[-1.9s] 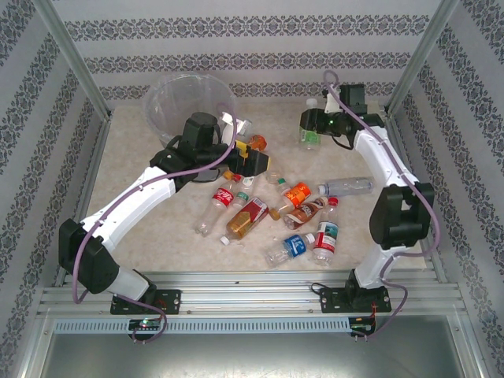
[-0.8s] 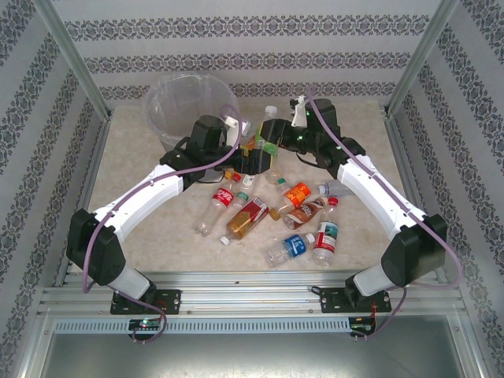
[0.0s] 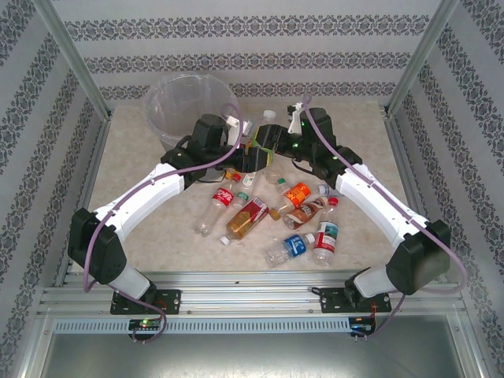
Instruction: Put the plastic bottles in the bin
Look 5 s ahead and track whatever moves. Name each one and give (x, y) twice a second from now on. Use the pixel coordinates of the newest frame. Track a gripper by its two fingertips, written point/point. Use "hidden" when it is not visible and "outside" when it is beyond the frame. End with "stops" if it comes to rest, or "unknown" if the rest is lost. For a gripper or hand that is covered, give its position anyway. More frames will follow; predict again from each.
clear bottle with lime-green label: (262, 140) (260, 140) (255, 122) (235, 98) (216, 91) (209, 109) (204, 133) hidden hidden hidden hidden
robot's left gripper: (258, 155)/(269, 158) (257, 156)/(267, 159) (253, 143)/(264, 148) (229, 95)/(244, 101) (195, 107)/(210, 111) (195, 117)/(214, 122) (193, 117)/(216, 121) (189, 111)/(215, 116) (227, 144)/(248, 160) (249, 159)/(267, 176) (255, 162)/(272, 180)
robot's right gripper: (257, 134)/(269, 139) (264, 140)/(279, 149) (283, 160)/(301, 155) (300, 164)/(326, 157) (297, 166)/(324, 161) (298, 166)/(325, 161) (297, 165)/(324, 162) (295, 172)/(318, 173) (293, 177)/(312, 185) (295, 179)/(312, 190) (294, 182)/(311, 194)

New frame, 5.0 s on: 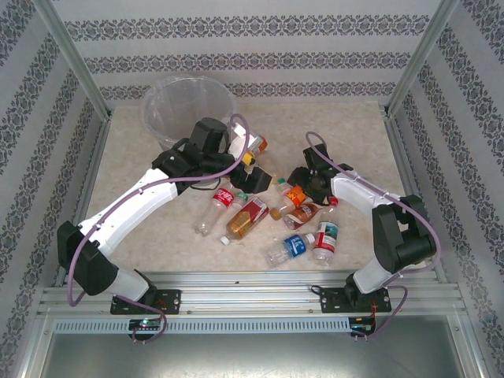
orange-label bottle with gold cap: (291, 200) (291, 203) (291, 196) (287, 178) (277, 166) (270, 162) (267, 157) (263, 151) (251, 142) (227, 128) (202, 113)
robot's left gripper: (255, 162)/(272, 180) (256, 164)/(274, 180) (257, 165)/(274, 181) (258, 166)/(277, 179) (262, 166)/(281, 175) (264, 168)/(280, 174) (267, 169)/(278, 174) (266, 166)/(276, 171) (248, 132)/(262, 140) (204, 98)/(221, 103) (186, 115)/(206, 118)
robot's right gripper: (294, 182)/(311, 194) (292, 183)/(308, 194) (293, 181)/(305, 190) (289, 151)/(300, 159) (277, 138)/(285, 145) (271, 136)/(278, 143) (269, 135)/(278, 143) (284, 131)/(295, 139) (289, 151)/(305, 145) (293, 159)/(314, 156) (298, 160)/(322, 159)

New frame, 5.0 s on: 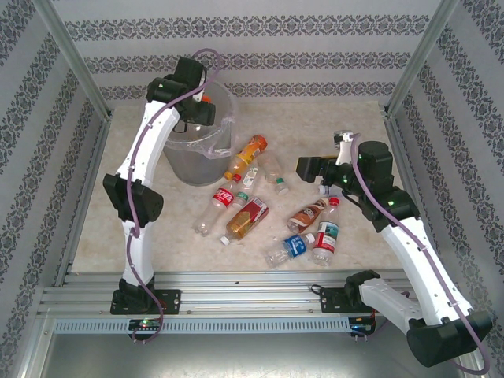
orange-label bottle with gold cap: (202, 113) hidden hidden hidden hidden hidden hidden hidden (198, 139) stops
brown Nescafe bottle: (306, 216) (306, 216) (306, 216) (306, 216) (306, 216) (306, 216) (306, 216) (303, 213) (299, 203) stops
robot's left gripper: (186, 115)/(206, 118) (183, 113)/(210, 116) (197, 115)/(226, 123) (250, 153)/(269, 169) (258, 161)/(276, 178) stops
robot's right gripper: (298, 160)/(322, 159) (303, 159)/(327, 162) (313, 170)/(334, 178) (323, 188)/(342, 196) (313, 197)/(329, 205) (307, 202)/(322, 210) (303, 205)/(318, 213) (300, 206)/(315, 214) (293, 193)/(308, 202) (295, 185)/(311, 195) (298, 184)/(309, 190)

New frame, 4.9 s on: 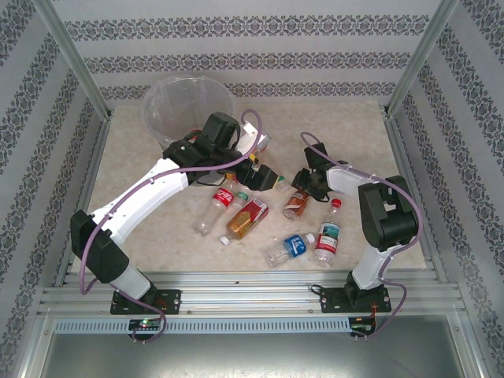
brown Nescafe bottle: (298, 202) (293, 189) (288, 176) (283, 163) (282, 161) (279, 159) (266, 129) (228, 96) (202, 100) (207, 114) (210, 120)
robot's left gripper: (259, 163)/(277, 179) (262, 167)/(279, 181) (264, 168)/(283, 180) (271, 172)/(288, 179) (276, 174)/(286, 178) (272, 173)/(281, 178) (257, 145)/(270, 154) (213, 107)/(230, 115) (188, 116)/(206, 121) (194, 126)/(215, 130) (193, 125)/(216, 129)
robot's right gripper: (297, 185)/(310, 192) (296, 173)/(305, 176) (297, 153)/(306, 157) (287, 141)/(293, 145) (287, 138)/(293, 142) (286, 136)/(301, 143) (290, 152)/(308, 144) (299, 160)/(319, 142) (298, 159)/(320, 143) stops

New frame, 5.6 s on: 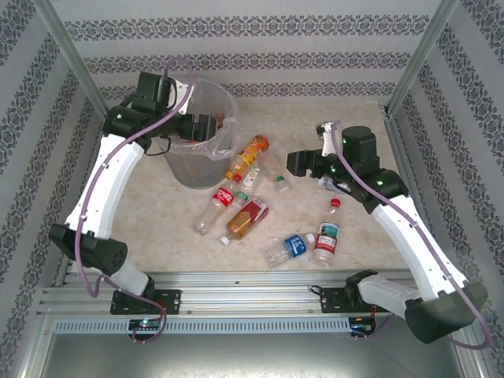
clear bottle with green neck band: (273, 172) (273, 172) (273, 171) (272, 168) (274, 164) (279, 152) (264, 155) (256, 159) (252, 161) (252, 160) (235, 143)
robot's left gripper: (187, 122)/(212, 127) (225, 142)/(247, 154) (231, 152)/(254, 162) (233, 154)/(257, 163) (236, 157)/(259, 165) (242, 160)/(264, 164) (242, 153)/(260, 149) (243, 152)/(259, 146) (245, 151)/(256, 147) (245, 148)/(254, 146) (235, 127)/(246, 129)
robot's right gripper: (288, 158)/(308, 155) (282, 177)/(302, 175) (276, 186)/(294, 184) (273, 187)/(288, 184) (277, 187)/(286, 186) (279, 173)/(287, 174) (263, 173)/(270, 173) (256, 182)/(263, 181) (255, 187)/(262, 184) (252, 188)/(268, 181) (272, 173)/(290, 164)

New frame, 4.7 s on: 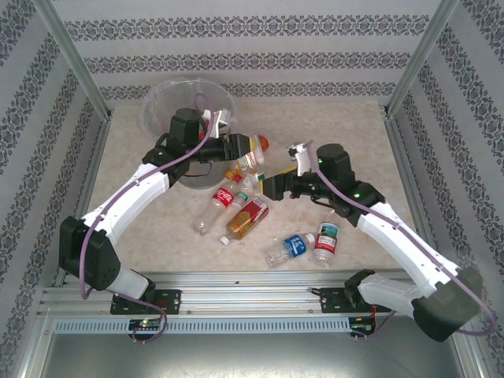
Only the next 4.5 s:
clear bottle with green neck band: (251, 160) (225, 131) (198, 108) (186, 119) (185, 131) (183, 133) (181, 135) stops
robot's left gripper: (244, 146)/(253, 145) (219, 107)/(234, 111) (190, 85)/(207, 90) (179, 100)/(195, 104) (174, 118)/(194, 123) (168, 113)/(194, 117) (172, 109)/(204, 116) (211, 162)/(237, 181) (235, 196)/(257, 214) (243, 206)/(263, 220)
robot's right gripper: (260, 183)/(278, 175) (273, 173)/(291, 163) (272, 173)/(290, 160) (270, 175)/(289, 163) (268, 175)/(288, 164) (270, 173)/(291, 164) (270, 175)/(293, 168) (274, 179)/(297, 171) (281, 185)/(305, 179) (285, 186)/(309, 181)

